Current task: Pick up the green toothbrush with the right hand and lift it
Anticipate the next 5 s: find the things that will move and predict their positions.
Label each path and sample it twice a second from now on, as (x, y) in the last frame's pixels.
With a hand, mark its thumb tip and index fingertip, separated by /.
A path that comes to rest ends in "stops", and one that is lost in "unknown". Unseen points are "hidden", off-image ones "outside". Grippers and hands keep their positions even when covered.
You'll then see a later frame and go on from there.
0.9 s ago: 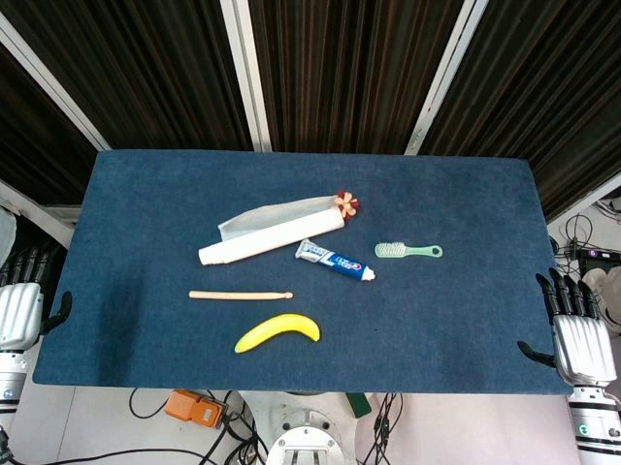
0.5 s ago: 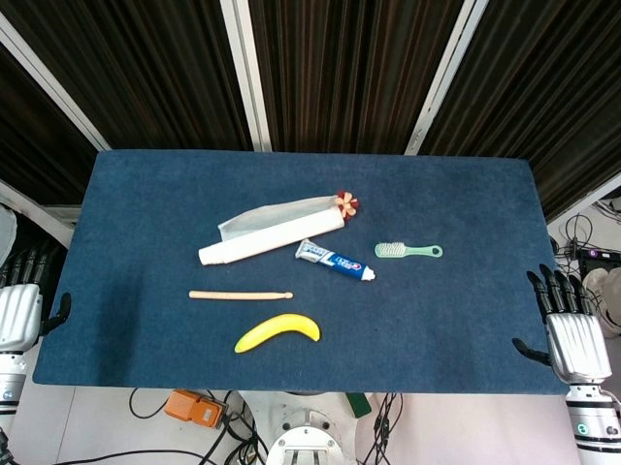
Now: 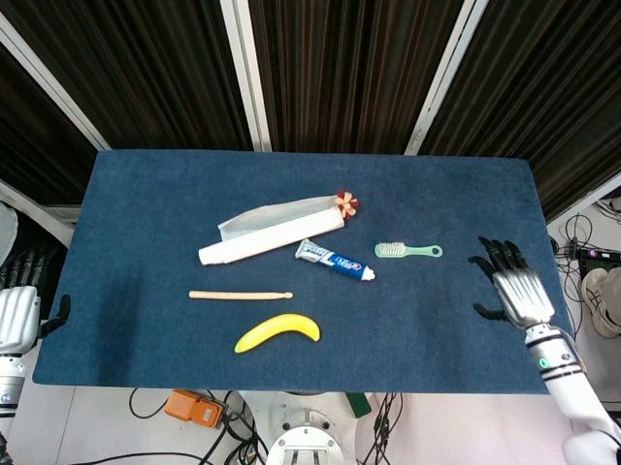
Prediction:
green toothbrush: (408, 250) (408, 250) (408, 250) (408, 250) (407, 251) (407, 250) (406, 249) (404, 248) (402, 244) (394, 238) (376, 227)
right robot hand: (475, 306)/(469, 260) (449, 268)/(446, 242) (434, 259)/(432, 242) (421, 257)/(416, 244) (415, 256)/(411, 245) (414, 255)/(411, 245) (413, 254)/(411, 243) (412, 251)/(409, 241) (409, 248)/(408, 237) (401, 242)/(398, 232) (384, 233)/(381, 221)

